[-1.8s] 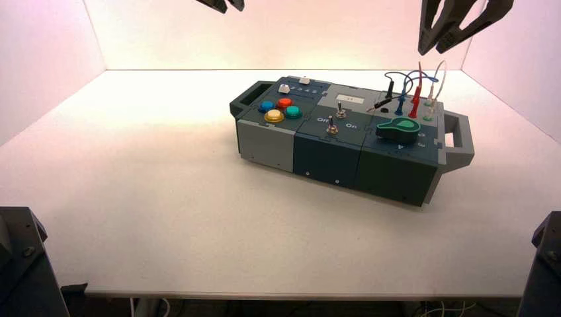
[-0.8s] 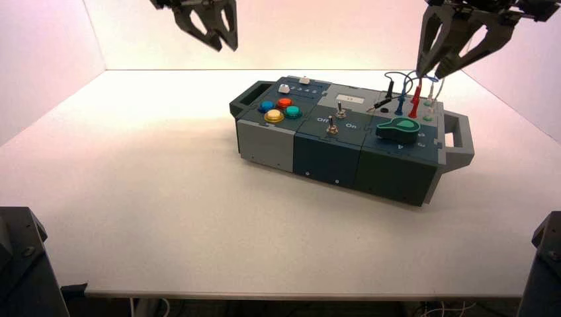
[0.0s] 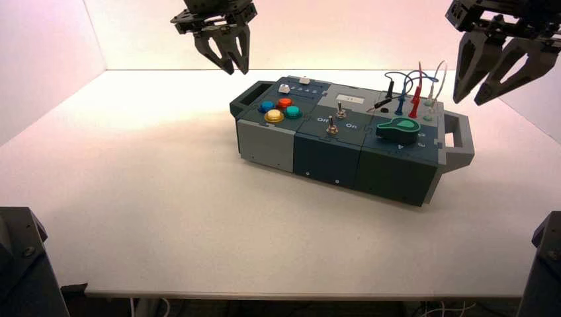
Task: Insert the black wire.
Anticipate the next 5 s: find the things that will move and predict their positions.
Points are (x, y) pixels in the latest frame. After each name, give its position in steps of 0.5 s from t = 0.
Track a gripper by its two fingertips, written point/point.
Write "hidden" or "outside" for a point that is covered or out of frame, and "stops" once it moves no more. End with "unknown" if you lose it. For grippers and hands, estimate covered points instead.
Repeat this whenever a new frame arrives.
control box with buttons and handles: (350, 138) (350, 138) (350, 138) (349, 138) (344, 138) (338, 136) (330, 133) (324, 130) (318, 130) stops
black wire with plugs: (391, 92) (391, 92) (391, 92) (390, 92) (385, 92) (376, 90) (366, 87) (358, 85) (353, 85) stops
left gripper: (231, 74)/(245, 74) (245, 81)/(252, 81) (253, 94)/(257, 93) (251, 101)/(256, 100) (243, 106)/(248, 105) (232, 111)/(237, 111) (224, 117)/(230, 116) (225, 114)/(231, 113) (234, 98)/(239, 97) (241, 83)/(246, 82) (245, 48)/(251, 47)
right gripper: (456, 103)/(477, 105) (460, 128)/(465, 128) (453, 133)/(458, 133) (448, 140)/(454, 140) (441, 135)/(447, 135) (431, 123)/(436, 123) (418, 113)/(423, 113) (409, 106)/(414, 106) (404, 102)/(409, 102) (401, 94)/(406, 94) (388, 61)/(394, 61)

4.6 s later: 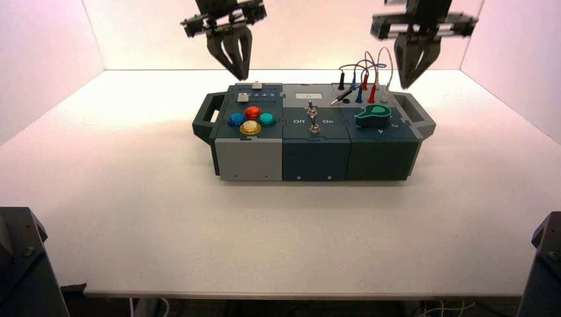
left gripper: (241, 81)/(246, 80) (246, 40)/(252, 39) (248, 32)/(254, 31) (248, 33)/(254, 32) (249, 13)/(257, 11) stops
right gripper: (402, 88)/(407, 88) (385, 54)/(391, 54) (358, 67)/(372, 72) (353, 80)/(368, 86) (346, 90)/(363, 97) (337, 91)/(353, 98) (339, 97)/(355, 105) (339, 96)/(356, 104) (339, 92)/(355, 100) (338, 93)/(352, 100) (338, 97)/(349, 101)

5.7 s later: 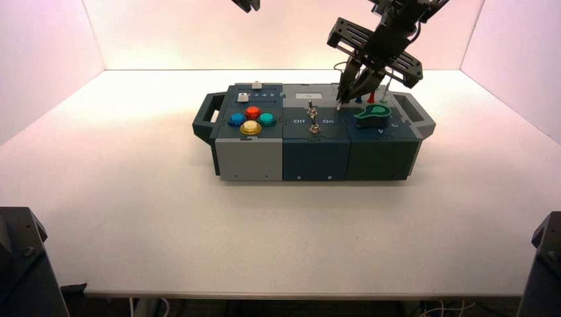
right gripper: (338, 102)/(344, 103) (342, 97)/(347, 99) (343, 86)/(349, 88) (345, 89)/(350, 89) (343, 89)/(348, 90) (341, 90)/(346, 90) (340, 91)/(346, 91) (341, 93)/(346, 93) (341, 94)/(346, 94) (339, 95)/(345, 95) (338, 101)/(344, 101)

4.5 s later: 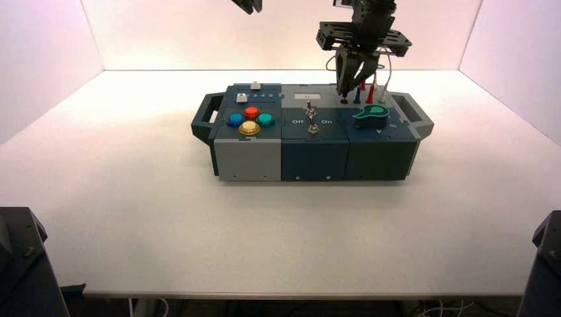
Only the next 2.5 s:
right gripper: (339, 95)/(345, 95) (338, 101)/(344, 101) (337, 102)/(343, 102) (334, 101)/(343, 100) stops

